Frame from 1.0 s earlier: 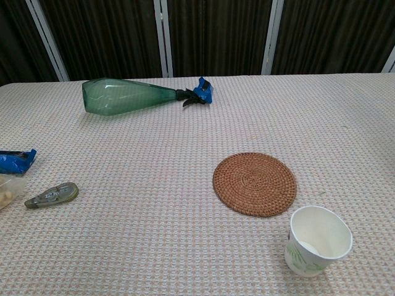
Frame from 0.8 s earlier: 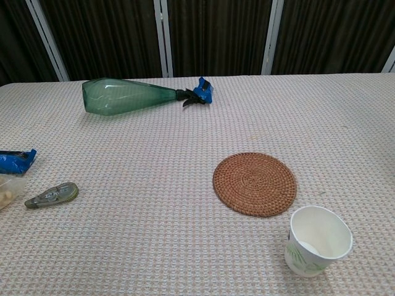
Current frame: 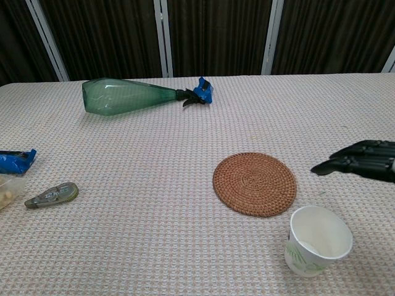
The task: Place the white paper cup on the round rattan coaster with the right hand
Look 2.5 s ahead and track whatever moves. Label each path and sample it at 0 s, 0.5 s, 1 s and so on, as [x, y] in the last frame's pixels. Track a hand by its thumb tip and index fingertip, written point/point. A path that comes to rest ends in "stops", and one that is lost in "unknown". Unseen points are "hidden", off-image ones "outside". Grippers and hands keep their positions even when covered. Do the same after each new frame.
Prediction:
white paper cup: [317, 240] [318, 241] [310, 203] [288, 167] [272, 158] [265, 162]
right robot hand: [394, 256]/[312, 171] [339, 267]/[278, 209] [324, 221]/[278, 171] [294, 179]/[265, 139] [278, 170]/[250, 126] [293, 164]/[255, 96]

